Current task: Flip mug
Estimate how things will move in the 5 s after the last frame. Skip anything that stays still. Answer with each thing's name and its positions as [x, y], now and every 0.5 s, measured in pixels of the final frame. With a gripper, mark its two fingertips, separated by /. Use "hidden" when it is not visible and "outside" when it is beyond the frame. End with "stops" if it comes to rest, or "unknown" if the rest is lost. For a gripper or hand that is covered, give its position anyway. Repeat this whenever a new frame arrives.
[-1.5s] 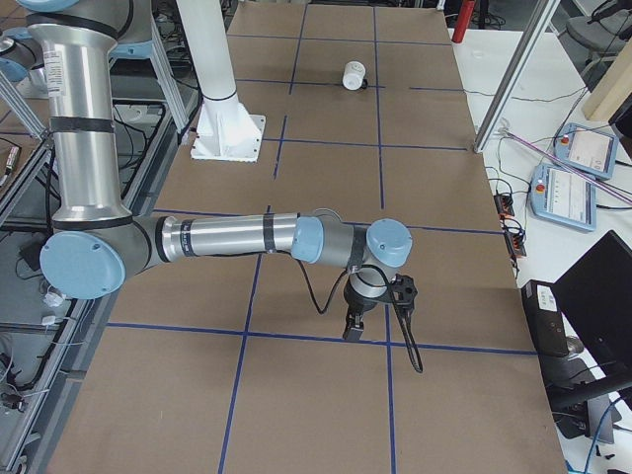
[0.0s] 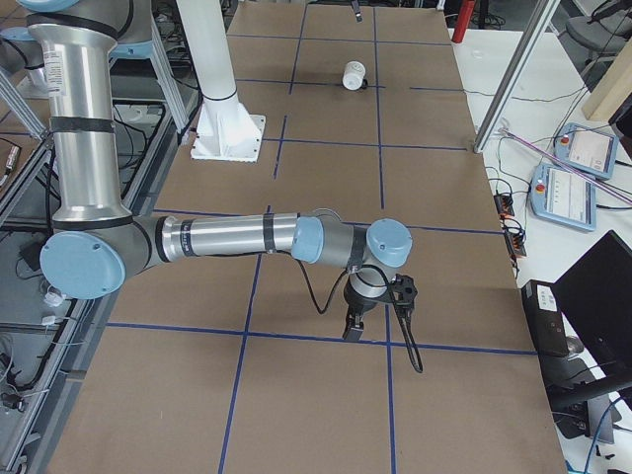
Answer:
white mug: [354, 76] [354, 76] [354, 76] [354, 76] [355, 76] [355, 76] [355, 77] [356, 81] [358, 90] [359, 99] [350, 111]
right gripper: [359, 22]/[358, 18] [361, 36]/[360, 32] [362, 50]/[361, 46] [362, 62]/[361, 58] [357, 67]/[356, 63] [357, 69]/[356, 66] [357, 72]/[356, 69] [358, 78]/[357, 75] [362, 89]/[360, 86] [365, 100]/[363, 97] [358, 115]/[356, 112]

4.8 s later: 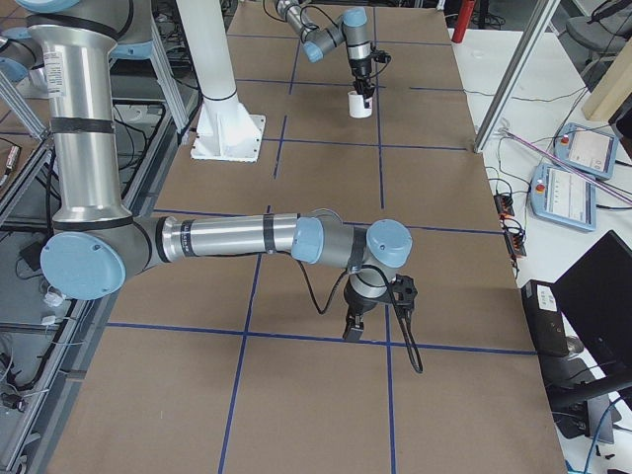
white mug: [360, 105] [342, 119] [335, 129] stops
right gripper: [367, 107]/[365, 104] [350, 124]/[348, 121] [342, 135]/[340, 132] [349, 114]/[347, 110] [358, 85]/[357, 80] outside outside outside outside outside outside

